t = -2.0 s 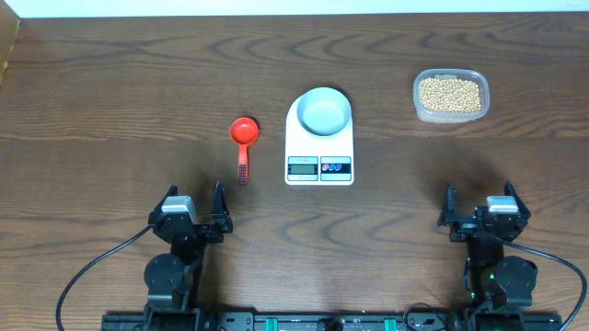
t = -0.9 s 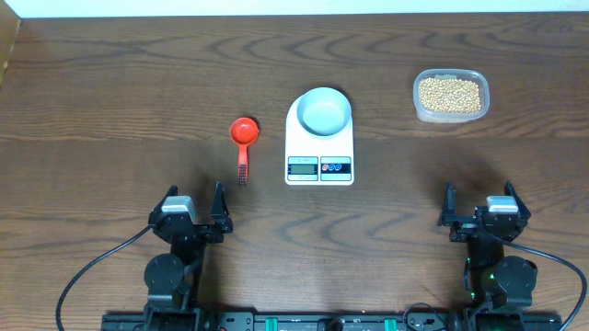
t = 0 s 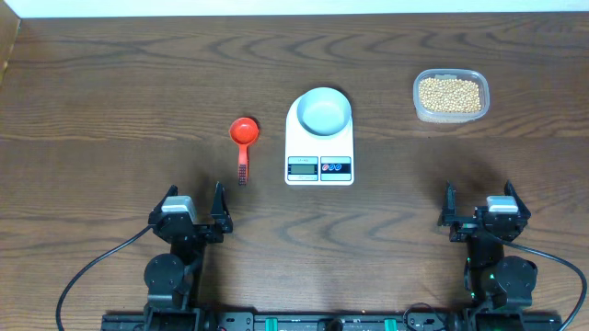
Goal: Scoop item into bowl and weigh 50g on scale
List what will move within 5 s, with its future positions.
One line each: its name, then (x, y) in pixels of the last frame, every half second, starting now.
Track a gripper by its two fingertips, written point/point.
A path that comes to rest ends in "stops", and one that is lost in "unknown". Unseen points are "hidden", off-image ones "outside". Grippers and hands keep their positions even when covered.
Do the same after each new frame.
robot's left gripper: (177, 187)/(220, 186) (177, 187)/(220, 186) (177, 187)/(220, 186) (177, 187)/(220, 186) (177, 187)/(220, 186) (177, 187)/(219, 187) (172, 187)/(215, 185) (170, 167)/(214, 165) (170, 151)/(215, 148) (178, 126)/(221, 122) (189, 118)/(229, 115)

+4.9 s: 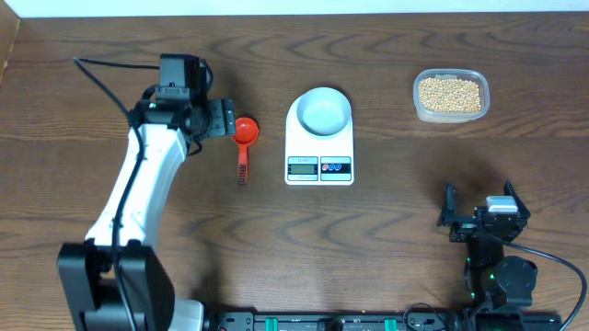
robot's left gripper: (188, 120)/(228, 117) (195, 126)/(232, 124) (201, 131)/(237, 130) (208, 136)/(243, 136) (209, 135)/(244, 135) (210, 138)/(244, 138) (210, 138)/(244, 138) (219, 138)/(235, 138) (225, 138)/(229, 138) (226, 137)/(228, 137) (224, 128)/(225, 128)

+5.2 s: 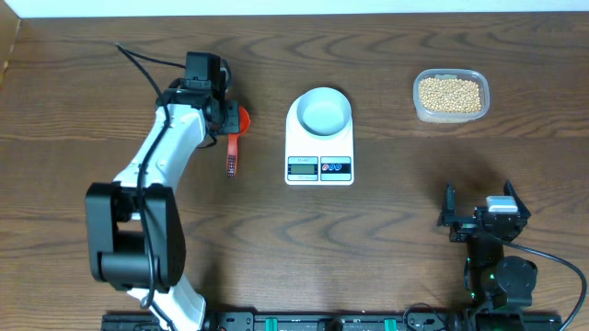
red measuring scoop: (235, 131) (229, 119) (228, 118) (228, 119) (229, 121) (233, 118) (241, 108) (250, 99) (266, 98) (286, 101) (305, 106)
robot's left gripper: (221, 120)/(223, 120) (215, 107)/(216, 107) (214, 106)/(215, 106) (214, 107)/(215, 107) (214, 110)/(215, 110) (221, 109)/(222, 109) (224, 105)/(225, 104) (238, 106)/(239, 105) (249, 107)/(249, 106) (279, 116)/(280, 114) (297, 120)/(298, 118)
robot's right gripper: (449, 183)/(503, 183) (449, 183)/(503, 183) (449, 183)/(503, 183) (449, 183)/(503, 183) (447, 184)/(502, 183) (449, 183)/(501, 185) (461, 152)/(519, 154) (406, 102)/(443, 93) (366, 103)/(387, 102) (327, 116)/(348, 113) (319, 121)/(340, 117)

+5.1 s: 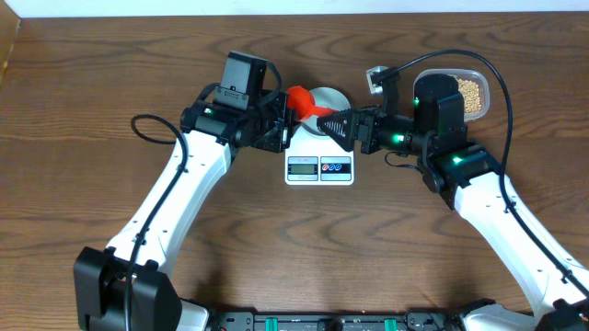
red measuring scoop: (309, 107) (312, 107) (314, 107) (313, 107) (315, 108) (316, 108) (317, 109) (317, 109) (326, 105) (342, 100) (360, 96)
robot's left gripper: (300, 121)/(300, 119) (302, 121)/(302, 119) (305, 122)/(305, 120) (305, 123)/(305, 121) (309, 125)/(309, 123) (309, 125)/(309, 123) (309, 125)/(309, 123) (308, 145)/(309, 102) (302, 142)/(306, 98) (272, 128)/(282, 84) (245, 124)/(273, 94)
robot's right gripper: (320, 121)/(339, 117) (319, 123)/(333, 120) (321, 119)/(335, 117) (322, 110)/(334, 107) (321, 111)/(328, 110) (323, 111)/(327, 110) (326, 110)/(326, 110) (326, 110)/(326, 110) (333, 108)/(333, 108) (354, 96)/(354, 96) (362, 95)/(362, 95)

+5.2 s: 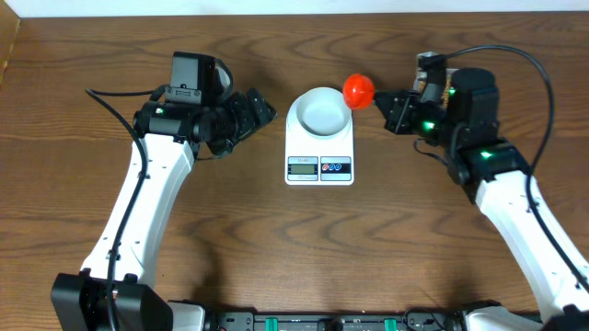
red measuring scoop: (367, 94) (395, 89) (423, 84) (429, 85) (430, 87) (431, 91) stops
robot's left gripper: (242, 134)/(274, 112) (257, 133)/(259, 132) (284, 141)/(285, 141) (303, 154)/(305, 153) (314, 163)/(315, 163) (323, 169)/(325, 168) stops
robot's right gripper: (377, 96)/(377, 96) (422, 89)/(422, 89) (433, 87)/(433, 87) (437, 88)/(437, 88) (436, 90)/(436, 90) (436, 95)/(436, 95) stops

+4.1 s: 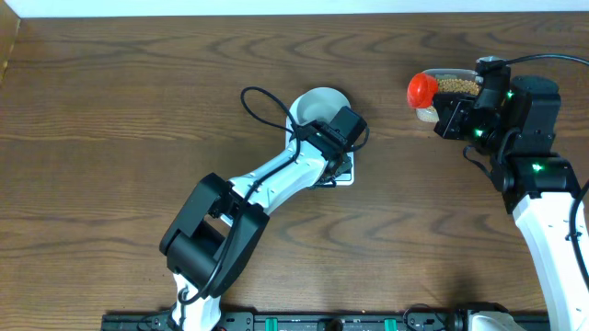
red measuring scoop: (431, 94) (430, 95) (430, 95) (430, 97) (430, 97) (430, 97) (430, 97) (431, 97) (431, 97) (443, 94) (445, 94)
robot's right gripper: (436, 97)/(436, 97) (436, 97)/(436, 97) (436, 98)/(436, 98) (435, 99)/(435, 99) (435, 99)/(435, 99) (435, 99)/(435, 99) (435, 99)/(435, 99) (436, 99)/(436, 99) (436, 100)/(436, 100) (448, 96)/(448, 96) (450, 96)/(450, 96)

